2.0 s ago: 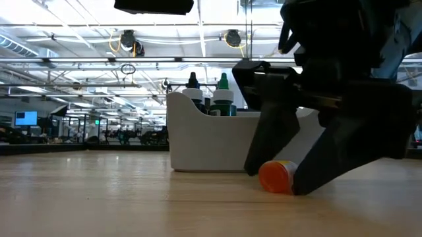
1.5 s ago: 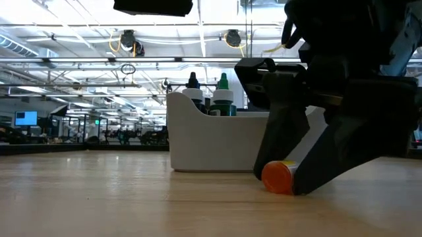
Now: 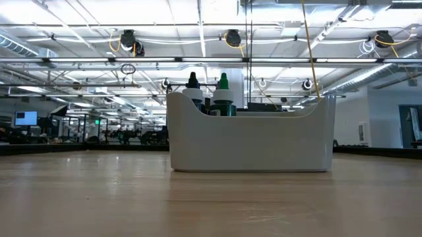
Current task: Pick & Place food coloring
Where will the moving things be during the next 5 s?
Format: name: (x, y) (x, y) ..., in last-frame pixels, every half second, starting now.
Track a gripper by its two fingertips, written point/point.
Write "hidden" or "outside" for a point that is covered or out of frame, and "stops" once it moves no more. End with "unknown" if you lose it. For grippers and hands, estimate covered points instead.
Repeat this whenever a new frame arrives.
robot's right gripper: outside outside outside outside outside outside outside outside outside/(207, 2) outside outside

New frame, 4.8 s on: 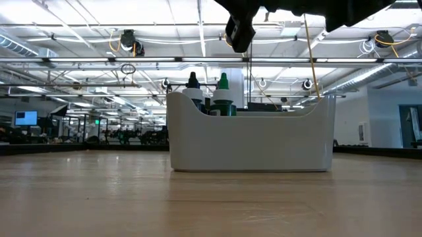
orange food coloring bottle with white cap: hidden hidden hidden hidden (238, 167) (228, 174) (229, 174) (226, 173) (223, 172) (219, 170) (218, 170)
robot's left gripper: outside outside outside outside outside outside outside (131, 0)/(129, 3) (99, 4)/(95, 7) (109, 13)/(109, 13) (112, 15)/(109, 18)
robot's right gripper: outside outside outside outside outside (260, 15)/(260, 15) (295, 42)/(295, 42) (255, 106)/(250, 109) (241, 193)/(244, 176) (231, 178)/(238, 163) (241, 181)/(233, 156)

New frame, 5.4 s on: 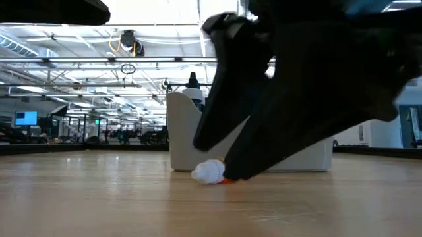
orange food coloring bottle with white cap: (218, 170) (219, 171) (215, 173) (210, 176) hidden hidden (261, 28) (259, 33) (262, 32) (257, 38) (240, 29)
robot's left gripper: (110, 16)/(110, 17) (111, 15)/(104, 19) (111, 15)/(104, 20) (111, 15)/(104, 20) (105, 16)/(97, 20) (105, 16)/(98, 21) (105, 16)/(98, 20) (105, 18)/(97, 22) (98, 19)/(90, 23) (78, 18)/(68, 22) (42, 33)/(25, 38)
robot's right gripper: (217, 190)/(199, 160) (229, 200)/(208, 175) (241, 210)/(221, 194) (197, 193)/(190, 187) outside outside (251, 29)/(253, 34) (246, 31)/(249, 37) (249, 32)/(252, 38) (242, 47)/(247, 50) (232, 30)/(239, 34)

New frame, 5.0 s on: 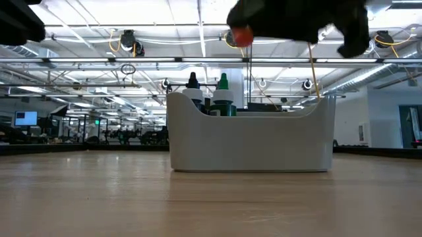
orange food coloring bottle with white cap: (240, 29) (237, 45) (255, 87) (250, 57) (264, 21) (270, 48) (288, 32) (288, 35) (276, 50) (270, 39) (267, 34)
robot's left gripper: (42, 33)/(25, 38) (20, 27)/outside (20, 27)/outside (22, 27)/(0, 31) (21, 28)/outside (20, 18)/outside outside outside outside/(238, 29) outside/(243, 41) (274, 14)/(250, 49)
robot's right gripper: (232, 30)/(239, 34) (228, 48)/(236, 51) (248, 89)/(254, 91) (240, 72)/(246, 73) (255, 25)/(259, 27) (263, 51)/(264, 54) (278, 34)/(276, 38) (292, 21)/(286, 27) (259, 53)/(256, 59) (255, 38)/(252, 45) (252, 38)/(249, 45)

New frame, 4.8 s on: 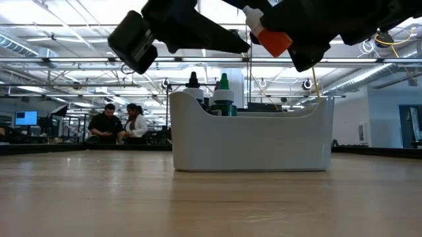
orange food coloring bottle with white cap: (267, 33) (266, 37) (265, 40) (268, 37) (274, 32) (277, 41) (273, 110) (270, 165) stops
robot's left gripper: (272, 12)/(249, 48) (273, 19)/(248, 53) (263, 35)/(256, 45) (264, 34)/(256, 44) (266, 33)/(260, 42) (263, 36)/(262, 37) (255, 49)/(254, 50) (178, 56)/(177, 56) (48, 78)/(44, 80) outside outside
robot's right gripper: (254, 37)/(251, 44) (251, 39)/(248, 46) (249, 43)/(246, 50) (248, 39)/(245, 47) (245, 34)/(242, 47) (242, 26)/(242, 39) (248, 54)/(249, 55) (236, 62)/(236, 64) (266, 119)/(261, 115) (272, 144)/(268, 141) (258, 152)/(257, 149)

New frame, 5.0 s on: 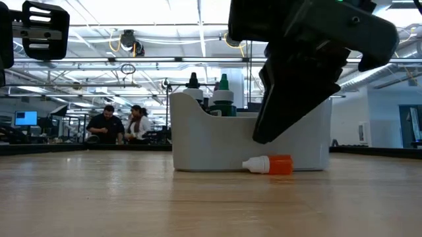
orange food coloring bottle with white cap: (268, 165) (268, 165) (268, 165) (263, 166) (259, 167) (248, 161) (208, 88) (185, 21) (183, 1) stops
robot's right gripper: (258, 152)/(257, 149) (256, 158)/(255, 155) (254, 131)/(249, 133) (288, 176)/(279, 169) (277, 191)/(270, 182) (259, 185)/(258, 183) (216, 123)/(216, 125) outside/(179, 13) outside/(179, 7) stops

